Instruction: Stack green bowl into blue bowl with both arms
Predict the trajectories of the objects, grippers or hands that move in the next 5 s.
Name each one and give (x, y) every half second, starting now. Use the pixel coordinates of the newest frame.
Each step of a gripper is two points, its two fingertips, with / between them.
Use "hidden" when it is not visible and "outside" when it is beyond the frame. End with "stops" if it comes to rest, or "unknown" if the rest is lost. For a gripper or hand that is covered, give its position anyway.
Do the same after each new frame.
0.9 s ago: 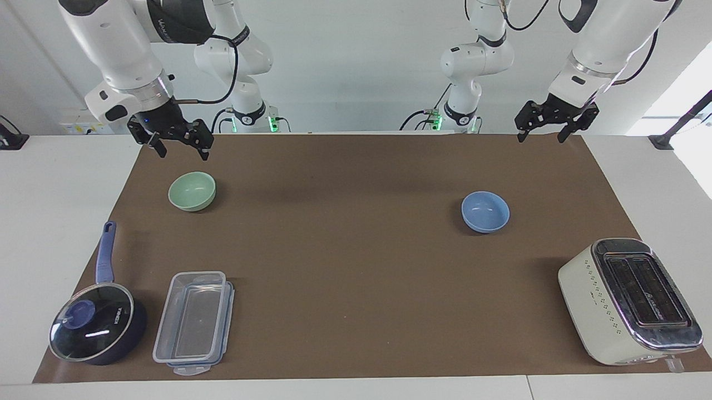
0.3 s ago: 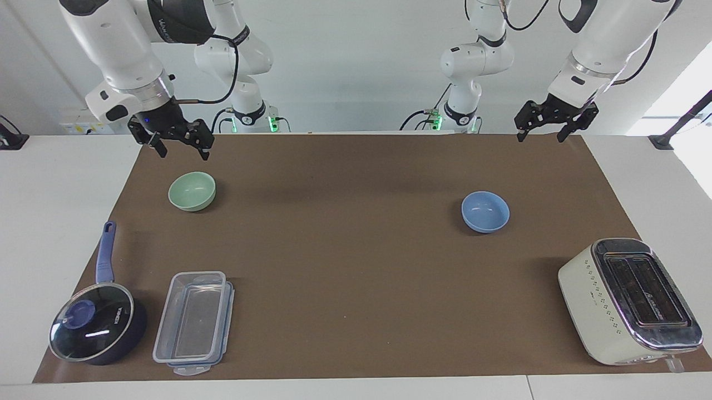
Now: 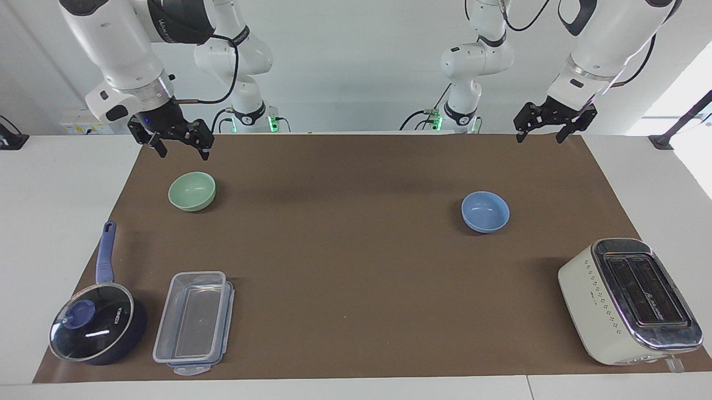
green bowl: (191, 191) (191, 191) (191, 191) (191, 191) (191, 191) (191, 191) (191, 191) (192, 188) (208, 182) (248, 181) (299, 180)
blue bowl: (485, 211) (485, 211) (485, 211) (484, 211) (482, 212) (481, 212) (417, 206) (372, 198) (352, 198) stops
robot's left gripper: (521, 140)/(557, 140) (505, 168)/(538, 168) (491, 195)/(521, 194) (488, 212)/(508, 212) (499, 215)/(500, 215) (505, 213)/(506, 213) (433, 204)/(435, 204) (374, 197)/(376, 196) (369, 200)/(370, 200) (369, 202)/(392, 200) (438, 202)/(468, 199)
robot's right gripper: (165, 154)/(204, 157) (165, 154)/(204, 157) (169, 154)/(207, 156) (156, 162)/(189, 165) (150, 179)/(182, 176) (154, 190)/(181, 188) (169, 191)/(176, 190) (166, 188)/(168, 188) (182, 184)/(183, 184) (226, 183)/(228, 183) (282, 179)/(283, 179)

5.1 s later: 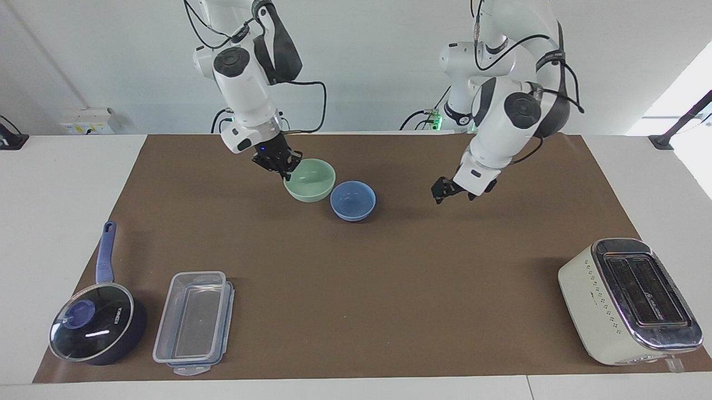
green bowl: (309, 180) (344, 183) (349, 192) (352, 192) (353, 191) (353, 189) (353, 196) stops
robot's left gripper: (453, 201)/(484, 198) (508, 176)/(543, 177) (520, 144)/(557, 146) (521, 156)/(558, 156) (526, 149)/(564, 148) (527, 150)/(564, 149) (527, 149)/(564, 148) (532, 144)/(569, 142) stops
robot's right gripper: (294, 178)/(296, 178) (324, 182)/(325, 182) (326, 189)/(327, 189) (329, 190)/(330, 190) (330, 189)/(331, 190) (331, 187)/(332, 187) (322, 184)/(337, 186) (267, 172)/(297, 175) (213, 167)/(246, 172) (187, 161)/(222, 166) (174, 151)/(211, 157)

